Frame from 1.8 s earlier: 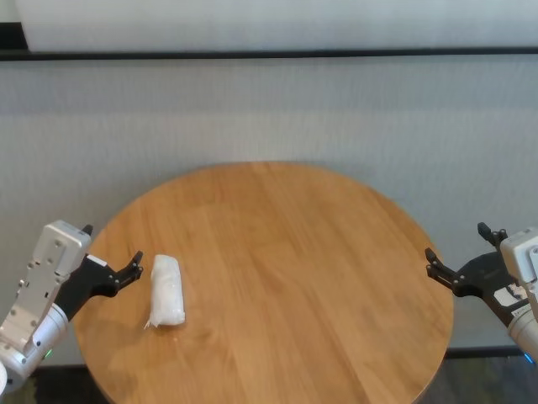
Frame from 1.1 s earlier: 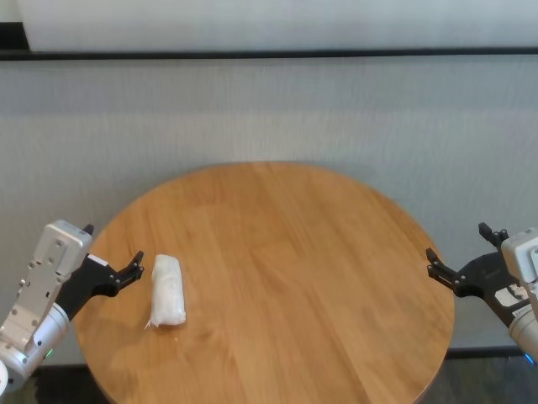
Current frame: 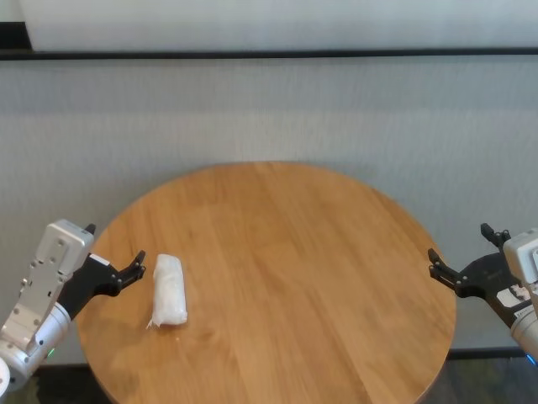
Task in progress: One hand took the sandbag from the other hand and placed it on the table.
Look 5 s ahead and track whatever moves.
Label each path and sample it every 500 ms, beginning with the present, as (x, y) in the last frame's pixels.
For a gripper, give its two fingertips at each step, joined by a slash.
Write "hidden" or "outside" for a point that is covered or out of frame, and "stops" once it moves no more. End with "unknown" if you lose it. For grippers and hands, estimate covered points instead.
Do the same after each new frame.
left gripper: (92, 226)/(143, 252) (92, 226)/(143, 252) (93, 226)/(144, 253) (102, 235)/(151, 259) (111, 245)/(159, 267) (121, 260)/(170, 283) (129, 274)/(178, 295) (135, 284)/(184, 303) (143, 287)/(191, 305) stops

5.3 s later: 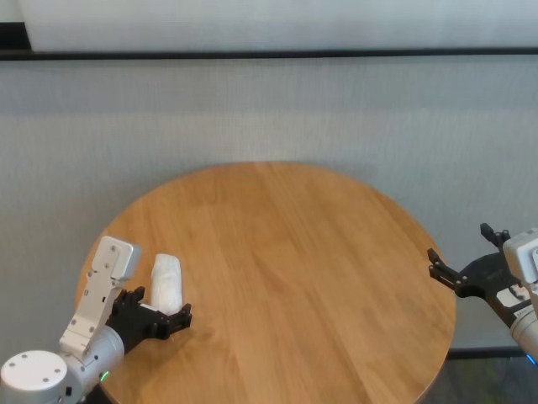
left gripper: (141, 289)/(188, 306) (141, 288)/(187, 306) (141, 287)/(187, 304) (140, 287)/(184, 303) (143, 288)/(181, 302) (146, 289)/(178, 301) stops

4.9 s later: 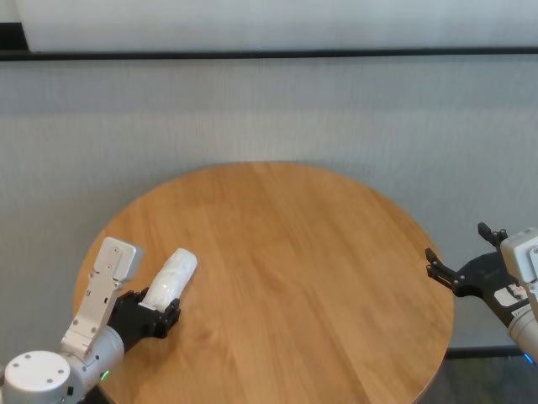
white plastic-wrapped sandbag: (169, 282) (170, 282) (185, 263) (205, 247) (247, 267) (276, 285) (276, 288) stops
left gripper: (149, 290)/(177, 300) (149, 290)/(177, 301) (162, 272)/(190, 284) (176, 255)/(207, 275) (214, 272)/(244, 300) (241, 288)/(269, 321) (242, 290)/(268, 322) stops
right gripper: (428, 250)/(481, 225) (429, 250)/(482, 225) (430, 251)/(483, 226) (430, 250)/(483, 225) (430, 250)/(483, 225) (430, 249)/(483, 225) (426, 254)/(478, 226) (417, 266)/(464, 231) (412, 300)/(446, 248) (403, 320)/(421, 260) (388, 321)/(395, 261)

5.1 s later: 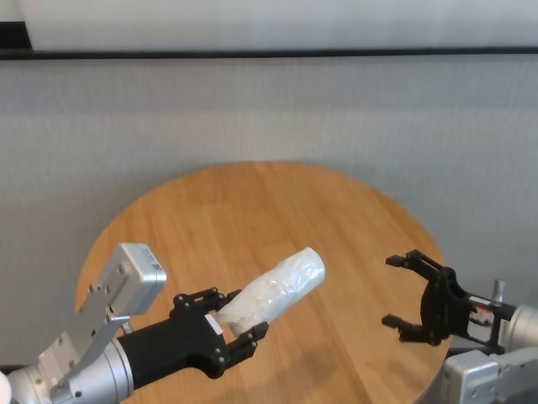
right gripper: (384, 321)/(388, 261) (376, 302)/(375, 248) (361, 293)/(360, 243) (346, 280)/(346, 232) (326, 282)/(325, 233) (307, 284)/(305, 235) (306, 285)/(305, 234) (303, 282)/(301, 231) (299, 281)/(297, 228) (295, 283)/(292, 228) (292, 285)/(288, 230)

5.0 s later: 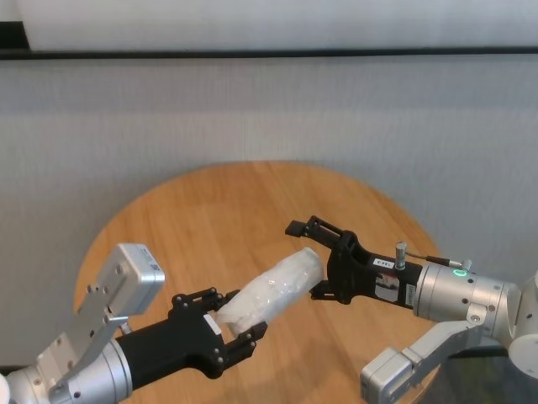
right gripper: (292, 284)/(288, 230) (292, 286)/(288, 230) (294, 287)/(291, 228) (294, 287)/(291, 228) (295, 287)/(290, 230) (296, 288)/(290, 235) (297, 289)/(292, 239) stops

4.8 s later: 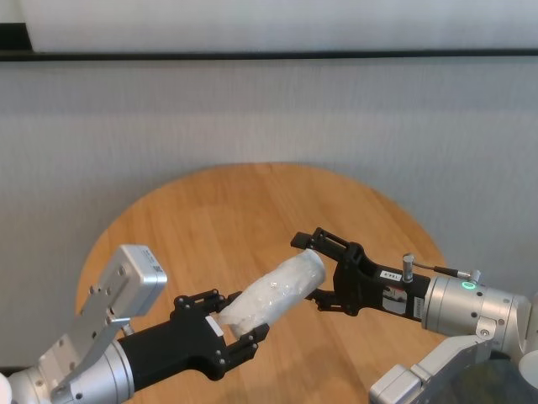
left gripper: (240, 294)/(266, 327) (240, 294)/(266, 327) (240, 294)/(266, 327) (238, 294)/(265, 327) (237, 295)/(264, 327) (237, 295)/(264, 327) (237, 295)/(264, 327) (237, 295)/(264, 327) (235, 291)/(267, 331) (232, 287)/(271, 337) (231, 286)/(272, 338)
right gripper: (299, 290)/(293, 242) (298, 290)/(293, 242) (298, 290)/(293, 242) (296, 285)/(291, 248) (295, 281)/(290, 255) stops

